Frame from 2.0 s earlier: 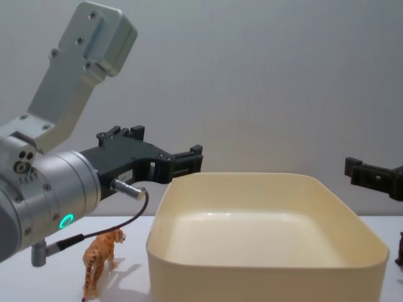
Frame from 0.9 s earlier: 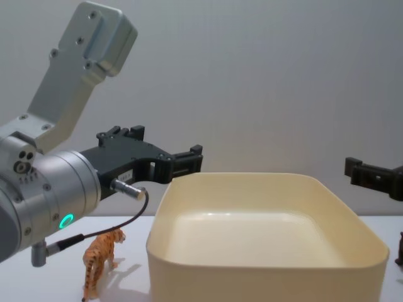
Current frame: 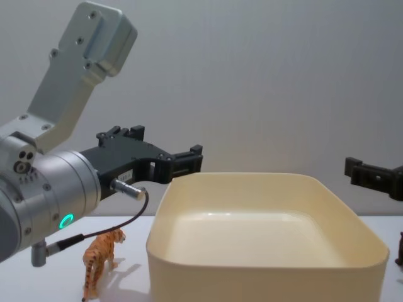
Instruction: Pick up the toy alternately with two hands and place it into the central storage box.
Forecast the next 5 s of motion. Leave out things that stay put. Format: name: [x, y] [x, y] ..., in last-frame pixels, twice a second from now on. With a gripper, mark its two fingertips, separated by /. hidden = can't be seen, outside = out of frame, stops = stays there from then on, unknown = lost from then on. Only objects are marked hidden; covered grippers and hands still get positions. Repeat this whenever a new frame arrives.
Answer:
left gripper: [198, 157]/[139, 135] [182, 164]/[122, 143] [119, 198]/[52, 181] [76, 253]/[8, 233] [71, 268]/[9, 244] [82, 266]/[24, 242] [99, 255]/[46, 233] [116, 253]/[67, 232] [121, 255]/[76, 238] [113, 253]/[87, 243] [112, 250]/[92, 243]

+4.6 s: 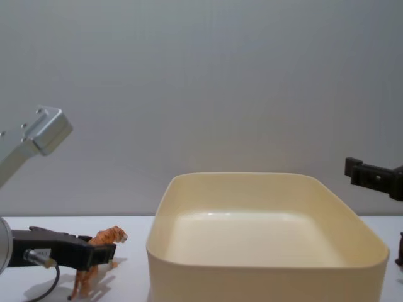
orange toy tiger: [99, 255] [100, 253] [101, 250] [100, 222] [106, 193] [139, 185] [153, 173] [152, 162] [176, 160] [194, 190] [196, 247]
cream plastic storage box: [266, 242] [266, 242] [266, 242] [266, 242] [266, 242] [268, 242] [276, 242] stops
left gripper: [111, 253]/[89, 244] [112, 250]/[93, 243] [112, 247]/[98, 241] [110, 219]/[96, 213] [117, 190]/[102, 184] [149, 182]/[134, 176] [163, 169]/[148, 163] [161, 159]/[148, 154] [186, 157]/[172, 150] [209, 163]/[190, 153] [222, 174]/[191, 157]

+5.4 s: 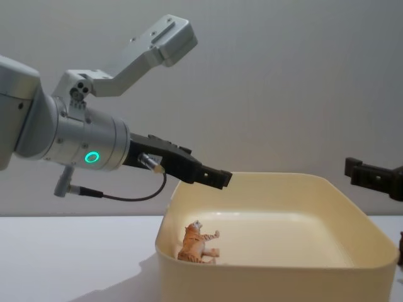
yellow toy animal: hidden hidden hidden hidden hidden hidden hidden hidden hidden [394, 150] [329, 221]
right gripper: [349, 167]/[402, 162] [354, 165]/[402, 161] outside outside outside outside outside outside outside [382, 149]/[397, 146] [314, 159]/[341, 153]

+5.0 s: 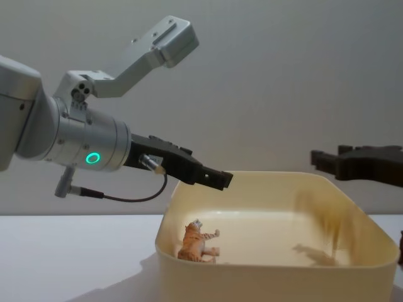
yellow toy animal: [329, 221] [265, 254] stops
black toy panther: [402, 252] [402, 252] [402, 252] [402, 252] [402, 252] [402, 252] [402, 252] [402, 247] [402, 222] [402, 198] [364, 155]
right gripper: [314, 159]/[341, 153] [303, 159]/[347, 151] [353, 156]/[396, 149] [395, 172]/[402, 165] outside outside [398, 246]/[402, 238] [399, 250]/[402, 244] outside outside [341, 138]/[355, 132]

